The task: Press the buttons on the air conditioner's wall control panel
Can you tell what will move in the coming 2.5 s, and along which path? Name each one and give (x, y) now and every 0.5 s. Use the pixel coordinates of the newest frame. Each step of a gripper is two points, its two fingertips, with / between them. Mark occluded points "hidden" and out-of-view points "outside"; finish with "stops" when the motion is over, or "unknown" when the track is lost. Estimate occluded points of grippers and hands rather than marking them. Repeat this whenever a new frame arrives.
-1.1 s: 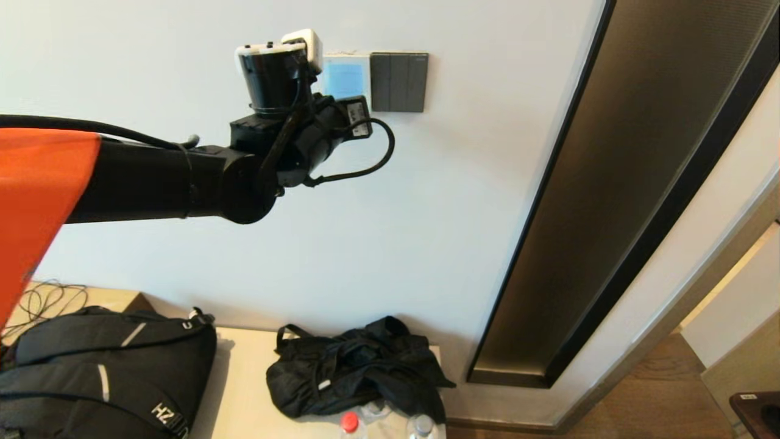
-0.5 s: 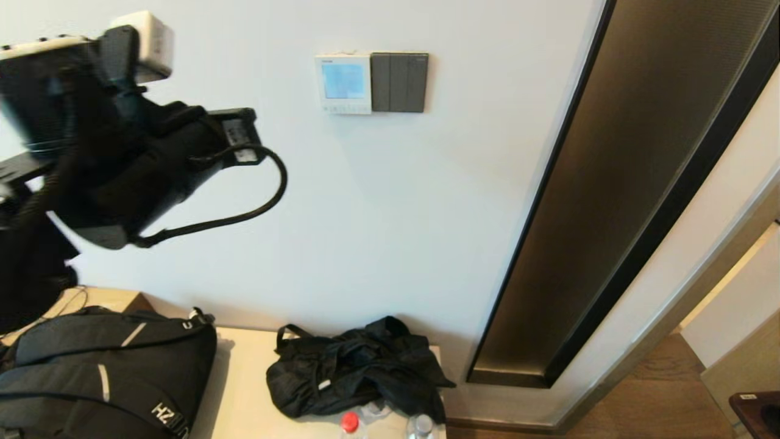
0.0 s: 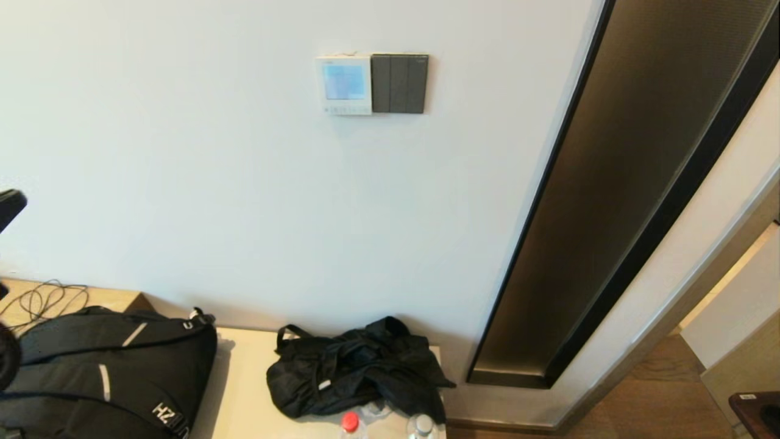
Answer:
robot's left gripper: (12, 190)/(14, 190) outside outside outside outside outside

